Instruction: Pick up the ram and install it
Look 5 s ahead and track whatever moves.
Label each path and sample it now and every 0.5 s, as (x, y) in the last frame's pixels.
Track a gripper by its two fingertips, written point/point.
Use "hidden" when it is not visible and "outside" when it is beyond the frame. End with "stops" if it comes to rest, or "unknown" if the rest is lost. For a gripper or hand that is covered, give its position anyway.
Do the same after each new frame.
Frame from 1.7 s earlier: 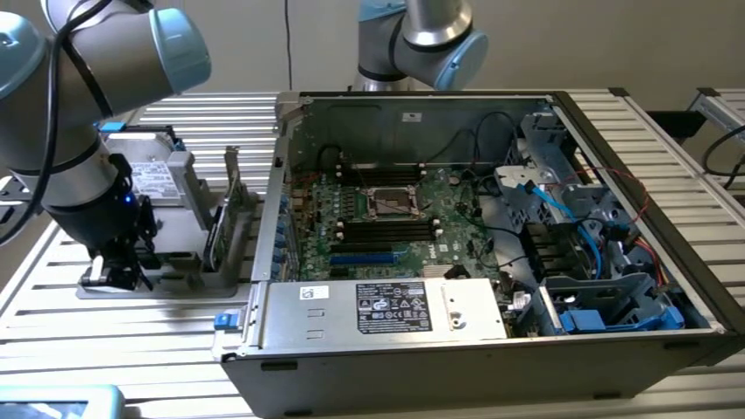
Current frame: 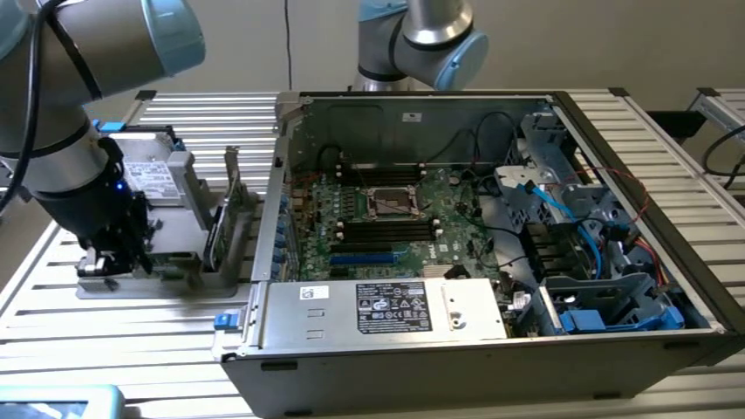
green RAM module: (137, 271) (127, 261) (116, 251) (106, 241) (101, 229) (98, 216) (104, 203) (111, 189) (121, 174) (138, 163) (159, 157)
gripper: (143, 271)/(142, 273) (136, 261)/(135, 263) (128, 250)/(127, 253) (120, 239)/(119, 241) (114, 227)/(113, 229) (117, 214)/(116, 216) (125, 201)/(123, 203) (133, 187)/(132, 189) (143, 171)/(142, 173) (158, 154)/(157, 157) (179, 146)/(178, 148)

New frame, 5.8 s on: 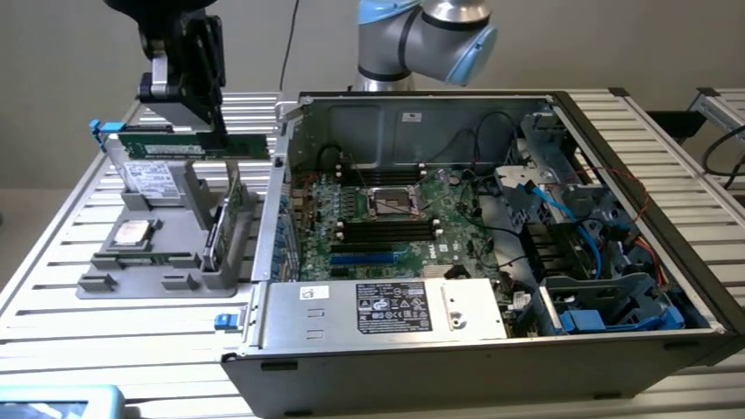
green RAM module: (194, 145) (218, 145) (242, 145) (275, 145) (299, 148) (323, 150) (348, 150) (370, 150) (388, 151) (395, 150) (400, 148)
gripper: (220, 144)/(219, 146) (245, 143)/(244, 146) (275, 143)/(274, 146) (299, 144)/(299, 147) (323, 146)/(323, 149) (347, 148)/(347, 151) (371, 149)/(371, 151) (392, 148)/(393, 150) (409, 149)/(410, 151) (418, 148)/(418, 150) (419, 144)/(419, 146)

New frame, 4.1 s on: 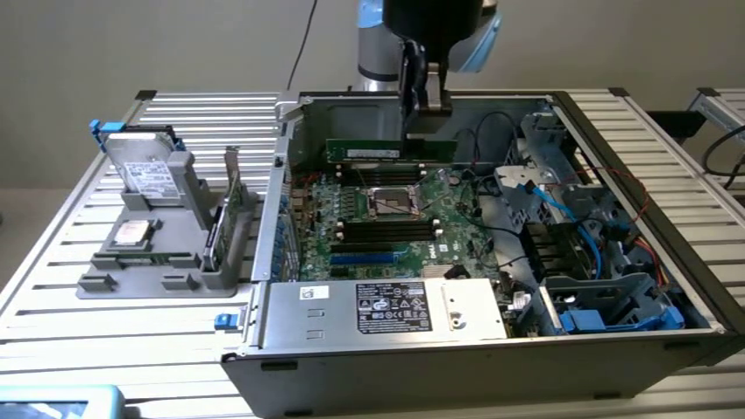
green RAM module: (391, 151) (396, 149) (401, 147) (401, 141) (400, 134) (398, 129) (397, 130) (396, 132) (396, 137) (396, 142) (395, 146)
gripper: (412, 149)/(412, 151) (418, 148)/(419, 150) (419, 143)/(419, 145) (418, 138)/(419, 140) (416, 130)/(416, 132) (413, 126)/(414, 128) (412, 127)/(412, 128) (411, 129)/(411, 130) (410, 134)/(411, 136) (410, 139)/(410, 141) (410, 144)/(410, 146)

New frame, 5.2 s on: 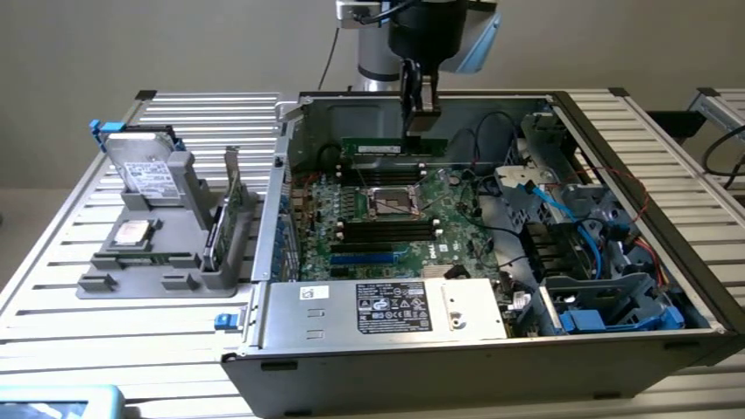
green RAM module: (395, 148) (394, 151) (393, 154) (393, 157) (393, 160) (393, 165) (393, 171) (393, 176) (393, 180) stops
gripper: (409, 146)/(410, 147) (409, 149)/(409, 150) (408, 152)/(409, 153) (408, 154)/(409, 155) (408, 158)/(408, 160) (408, 163)/(408, 165) (407, 169)/(408, 171) (408, 174)/(408, 176) (407, 179)/(408, 180) stops

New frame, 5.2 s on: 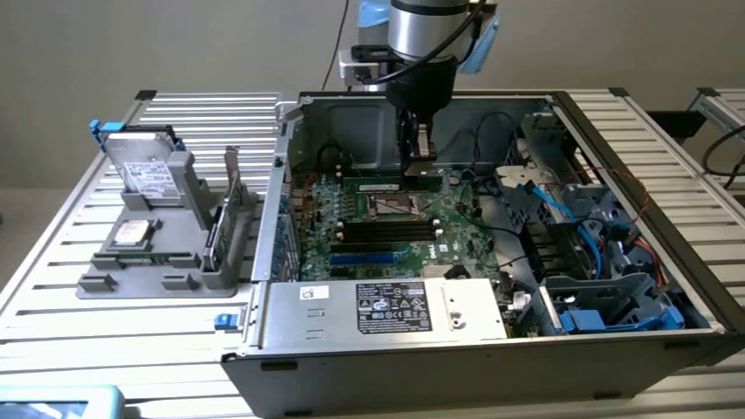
green RAM module: (393, 185) (393, 187) (392, 188) (392, 189) (392, 193) (392, 197) (392, 199) (392, 202) stops
gripper: (407, 183)/(407, 185) (407, 185)/(407, 186) (406, 186)/(407, 188) (406, 188)/(407, 189) (406, 191)/(406, 193) (405, 195)/(406, 196) (405, 197)/(406, 199) (405, 200)/(406, 201) stops

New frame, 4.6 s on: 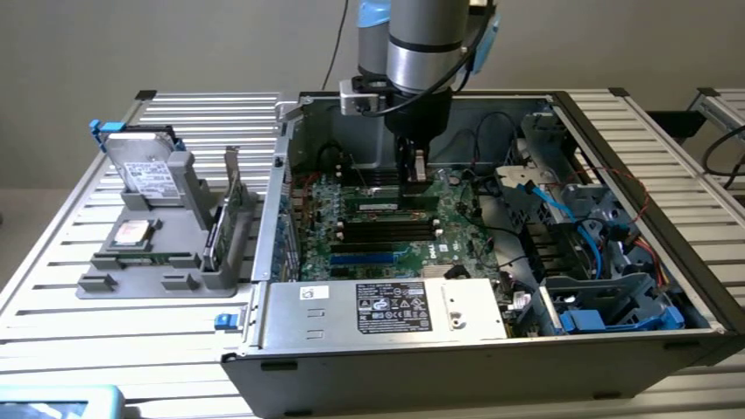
green RAM module: (392, 205) (392, 207) (392, 209) (391, 211) (391, 214) (391, 216) stops
gripper: (405, 203)/(405, 205) (405, 204)/(405, 206) (405, 207)/(405, 208) (405, 209)/(405, 211) (405, 212)/(405, 213) (404, 214)/(405, 216) stops

